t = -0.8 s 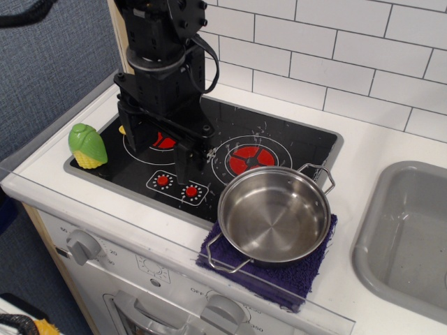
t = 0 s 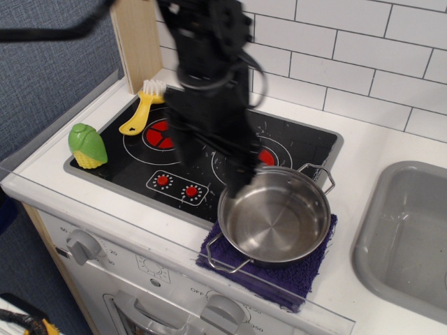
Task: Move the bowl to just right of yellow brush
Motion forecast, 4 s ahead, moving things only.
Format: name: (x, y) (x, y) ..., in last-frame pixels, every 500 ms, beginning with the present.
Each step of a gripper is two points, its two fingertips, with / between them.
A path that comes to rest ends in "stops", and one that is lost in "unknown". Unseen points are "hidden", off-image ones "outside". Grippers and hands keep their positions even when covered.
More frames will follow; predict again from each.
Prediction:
stainless steel pot: (273, 218) (273, 218) (284, 222) (298, 216) (268, 146) (231, 119) (191, 121) (188, 125) (185, 129)
black robot gripper: (187, 164)/(233, 196) (213, 172)/(250, 202) (237, 184)/(262, 205) (250, 187)/(259, 192) (220, 119)/(228, 125) (187, 94)/(195, 99) (152, 98)/(160, 102) (140, 87)/(161, 99) (128, 76)/(163, 96)

